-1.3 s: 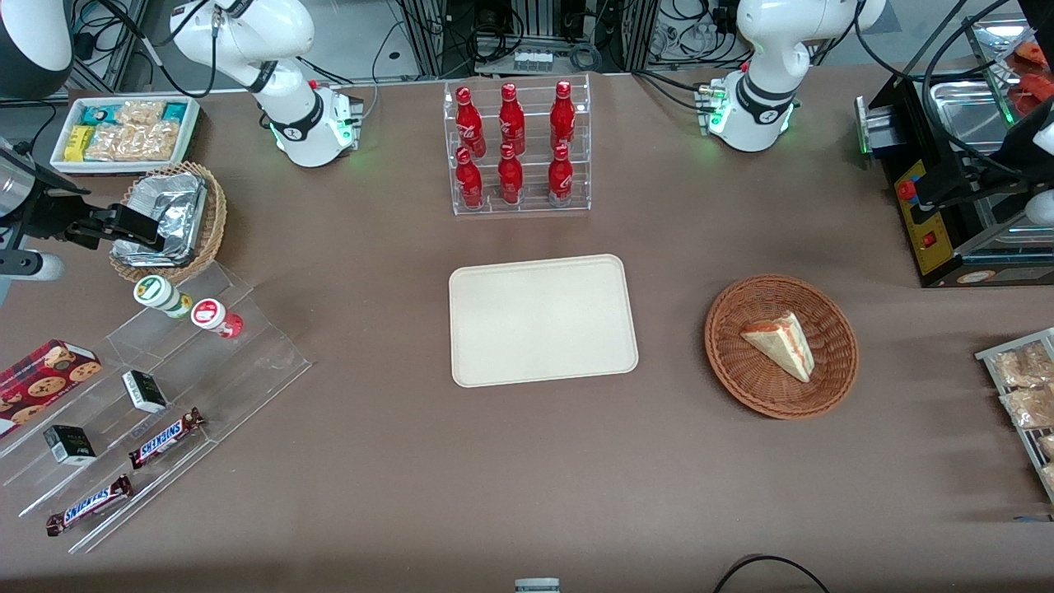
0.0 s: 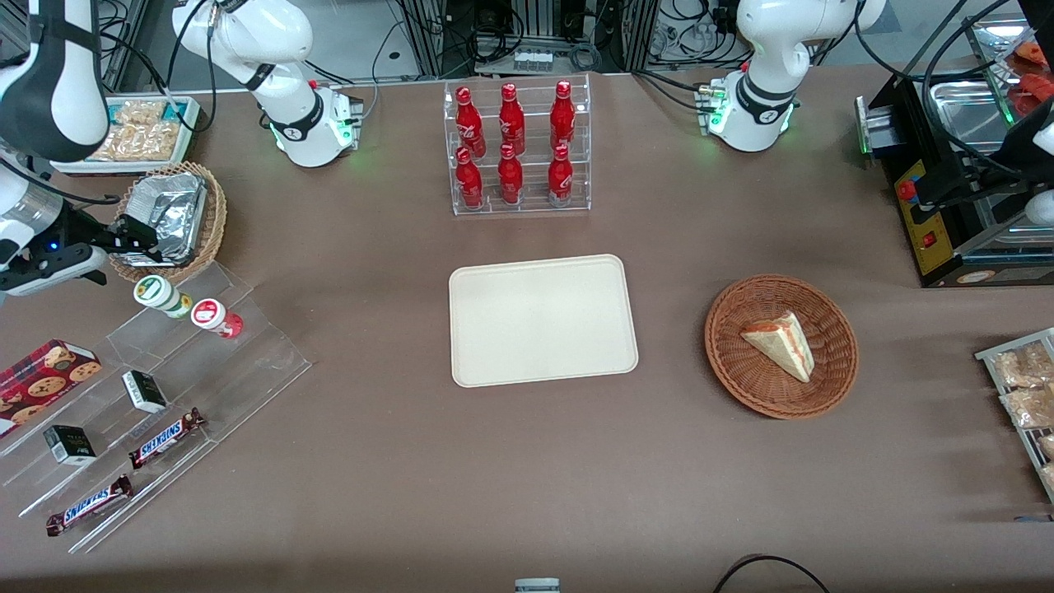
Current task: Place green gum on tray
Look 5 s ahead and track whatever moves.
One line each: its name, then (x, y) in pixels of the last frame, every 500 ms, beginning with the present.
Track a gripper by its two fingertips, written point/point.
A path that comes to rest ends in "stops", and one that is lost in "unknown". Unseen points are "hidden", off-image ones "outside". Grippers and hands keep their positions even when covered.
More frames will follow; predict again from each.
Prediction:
green-lidded gum bottle: (161, 295) (161, 295) (161, 295) (161, 295) (161, 295) (160, 293) (156, 285) (243, 285) (396, 290) (479, 306) (533, 314)
gripper: (107, 280)/(159, 260) (110, 292)/(160, 268) (118, 296)/(166, 273) (129, 296)/(176, 273) (132, 302)/(178, 280) (143, 301)/(173, 287) (128, 290)/(158, 273) (217, 287)/(250, 272) (379, 283)/(413, 278) (494, 314)/(523, 314) (523, 312)/(550, 312)

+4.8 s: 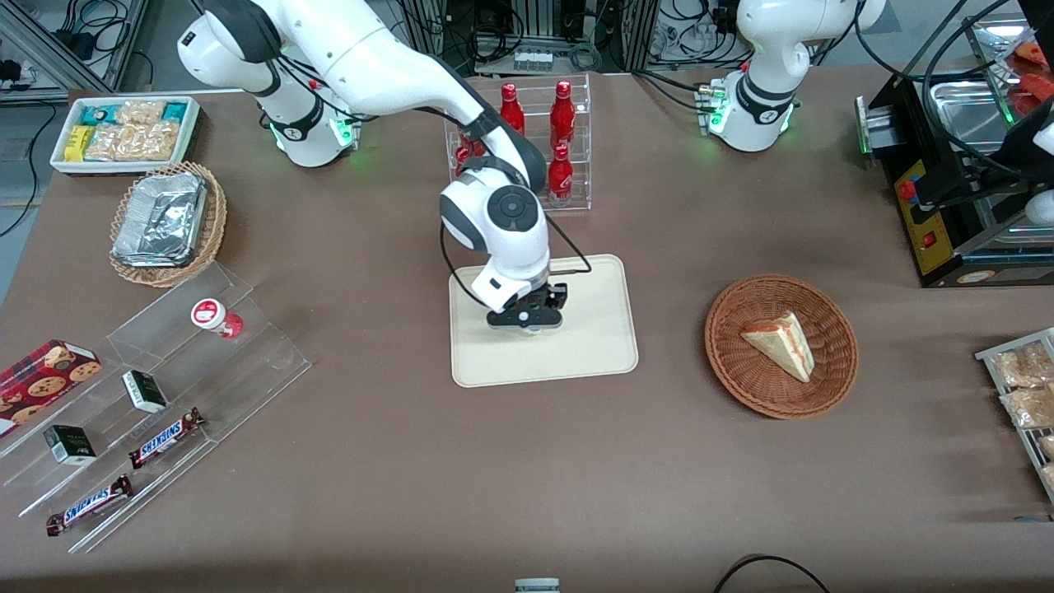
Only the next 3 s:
gripper: (518, 314)/(545, 313) (525, 309)/(552, 309) (522, 307)/(557, 307) (480, 302)/(528, 301) (317, 279)/(374, 271) (159, 265)/(219, 260) (96, 250)/(154, 250)

